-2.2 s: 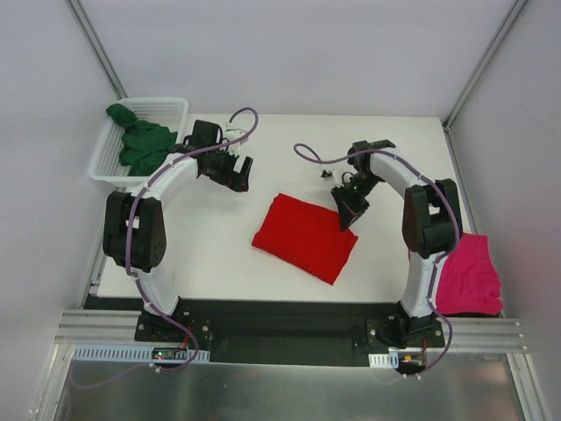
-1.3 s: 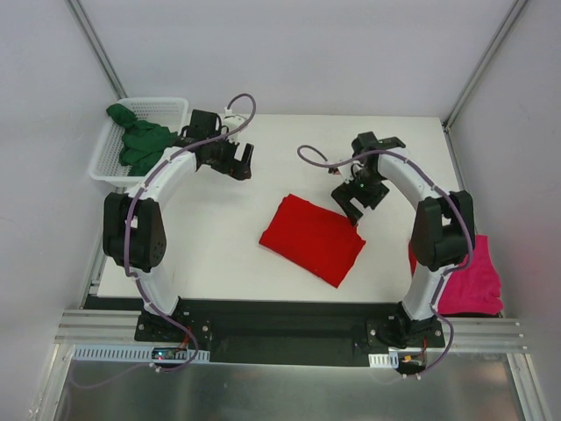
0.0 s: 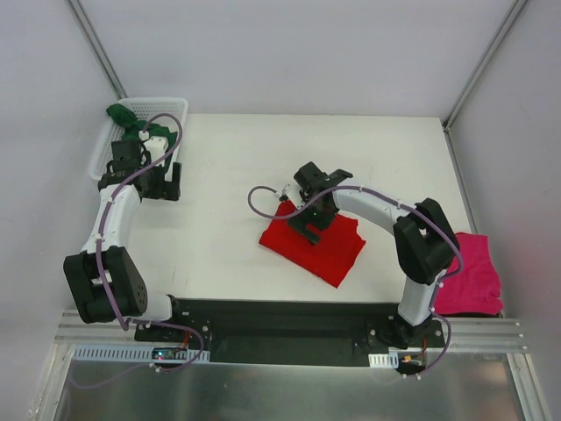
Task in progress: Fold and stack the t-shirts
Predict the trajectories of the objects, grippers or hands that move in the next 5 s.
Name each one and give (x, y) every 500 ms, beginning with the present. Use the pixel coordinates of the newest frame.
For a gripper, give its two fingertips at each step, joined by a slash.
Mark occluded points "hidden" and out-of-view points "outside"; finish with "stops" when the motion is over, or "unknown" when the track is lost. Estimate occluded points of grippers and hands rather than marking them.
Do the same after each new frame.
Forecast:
folded red t-shirt: (313, 239) (313, 239) (313, 240) (313, 240) (312, 239) (305, 236) (302, 232) stops
robot's left gripper: (148, 189)/(179, 193) (153, 189)/(183, 192) (156, 190)/(186, 193) (157, 190)/(186, 192) (156, 192)/(186, 195) (169, 201)/(196, 202) (174, 198)/(200, 199) (177, 196)/(203, 197) (166, 195)/(194, 198) (159, 194)/(188, 203) (182, 214)/(207, 228)
robot's right gripper: (312, 243)/(327, 221) (304, 246)/(318, 223) (304, 251)/(318, 228) (302, 250)/(318, 229) (298, 241)/(321, 228) (288, 229)/(315, 228) (285, 224)/(313, 229) (288, 202)/(316, 197) (355, 202)/(377, 182) (357, 214)/(378, 200) (369, 220)/(384, 203)

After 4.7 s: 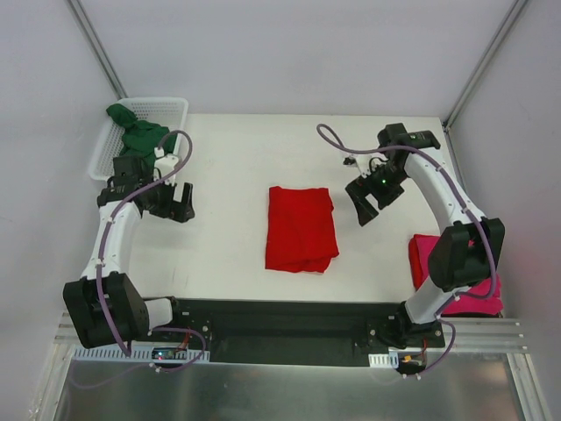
folded red t-shirt: (302, 230) (302, 230) (302, 230) (302, 230) (302, 230) (302, 230) (302, 230) (301, 230) (293, 228) (286, 227) (276, 230)
stack of folded pink and red t-shirts: (456, 274) (456, 274) (456, 274) (456, 274) (456, 274) (456, 274) (456, 274) (456, 273) (455, 272) (455, 270) (444, 260)
robot's left gripper: (167, 204)/(194, 213) (189, 213)/(211, 231) (209, 187)/(227, 206) (240, 192)/(254, 214) (285, 187)/(292, 214) (307, 207)/(307, 236) (307, 206)/(304, 234) (305, 211)/(301, 238) (299, 212)/(296, 237) (298, 212)/(296, 237) (271, 209)/(272, 234)
robot's right gripper: (361, 224)/(379, 208) (366, 222)/(380, 207) (376, 233)/(392, 216) (403, 251)/(422, 231) (431, 272)/(458, 260) (431, 274)/(464, 262) (427, 279)/(460, 271) (446, 273)/(481, 275) (440, 279)/(473, 286) (441, 281)/(473, 287) (435, 269)/(466, 271)

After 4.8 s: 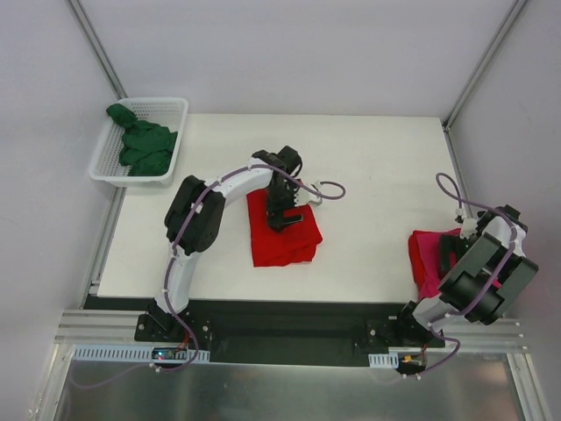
folded red t-shirt: (281, 226) (263, 237) (246, 246) (233, 246) (224, 246) (214, 246) (205, 246) stops
stack of folded pink and red t-shirts: (455, 268) (420, 243) (386, 221) (361, 214) (338, 207) (324, 204) (310, 200) (307, 201) stops
robot's left gripper: (277, 209)/(278, 233) (256, 220)/(257, 245) (238, 227)/(241, 252) (219, 231)/(225, 255) (207, 231)/(216, 255) (191, 235)/(204, 258) (185, 235)/(199, 257) (184, 235)/(199, 256) (180, 206)/(199, 229) (144, 220)/(172, 234) (147, 235)/(173, 245)
robot's right gripper: (440, 276)/(471, 280) (414, 250)/(441, 244) (380, 227)/(401, 215) (353, 225)/(367, 206) (347, 224)/(351, 202) (338, 218)/(333, 194) (327, 212)/(320, 189) (318, 215)/(314, 191) (318, 190)/(324, 162) (298, 226)/(308, 199) (289, 220)/(303, 195)

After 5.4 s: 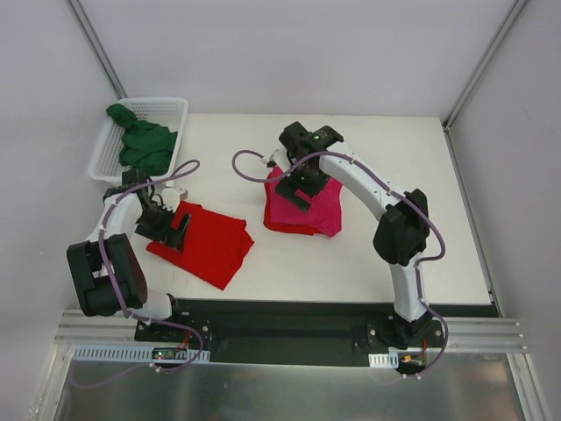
folded red t-shirt: (202, 246) (203, 246) (202, 245) (200, 244) (202, 245) (215, 251) (222, 256) (227, 257) (227, 257) (228, 257) (237, 260)
robot's left gripper: (158, 239)/(182, 249) (161, 246)/(186, 257) (162, 246)/(187, 255) (142, 220)/(169, 233) (155, 222)/(180, 235) (172, 228)/(195, 243) (175, 239)/(198, 255) (182, 235)/(205, 250) (182, 235)/(205, 251) (182, 236)/(205, 251) (192, 238)/(214, 254)
robot's right gripper: (305, 212)/(320, 189) (298, 198)/(311, 176) (292, 211)/(303, 189) (303, 220)/(312, 198) (304, 216)/(314, 193) (298, 207)/(307, 183) (302, 219)/(310, 196) (299, 209)/(308, 185) (298, 207)/(306, 183) (298, 211)/(306, 188) (291, 206)/(299, 183)

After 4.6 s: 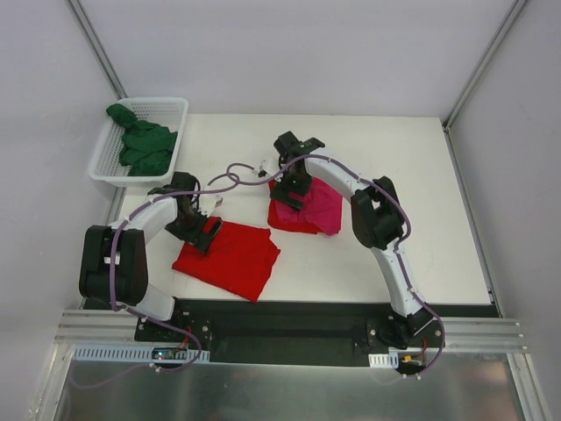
folded red t-shirt: (228, 257) (239, 260) (247, 262) stops
stack of folded pink and red t-shirts: (304, 201) (295, 197) (289, 196) stops
robot's left gripper: (183, 237)/(207, 252) (196, 238)/(218, 254) (207, 237)/(227, 254) (213, 240)/(235, 253) (212, 235)/(234, 249) (200, 238)/(222, 254) (186, 240)/(210, 243) (204, 239)/(212, 236) (201, 219)/(210, 231) (206, 225)/(219, 229) (223, 228)/(237, 240)
robot's right gripper: (297, 210)/(305, 187) (286, 205)/(294, 182) (278, 207)/(284, 183) (305, 207)/(320, 183) (328, 274)/(346, 262) (318, 271)/(333, 271) (304, 256)/(321, 256) (302, 262)/(317, 268) (310, 278)/(322, 277) (319, 258)/(333, 259) (321, 253)/(336, 251)

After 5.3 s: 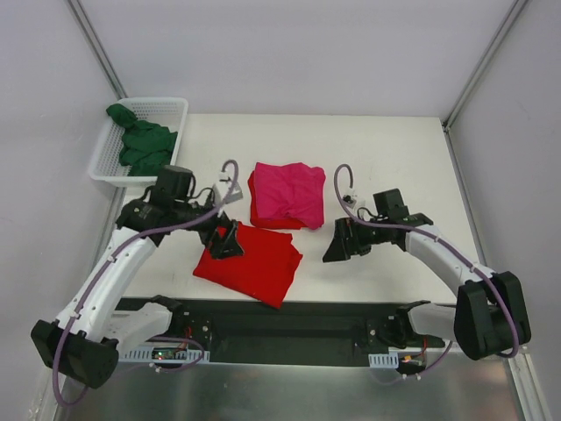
folded red t-shirt: (249, 261) (249, 261) (249, 261) (249, 261) (249, 261) (251, 262) (263, 266) (273, 267) (280, 267) (283, 264) (283, 263)
robot's left gripper: (232, 224)/(245, 249) (210, 229)/(232, 236) (193, 219)/(217, 227) (192, 214)/(216, 223) (194, 213)/(217, 222) (195, 212)/(218, 220) (195, 209)/(218, 218) (197, 208)/(219, 217) (209, 227)/(231, 235) (212, 229)/(234, 237) (223, 238)/(246, 241)
robot's right gripper: (323, 259)/(337, 255) (311, 257)/(328, 254) (280, 244)/(295, 248) (280, 253)/(297, 256) (284, 267)/(302, 267) (279, 261)/(284, 261) (292, 265)/(293, 265) (311, 258)/(311, 257) (316, 257)/(316, 257) (317, 254)/(317, 253) (317, 251)/(317, 251)

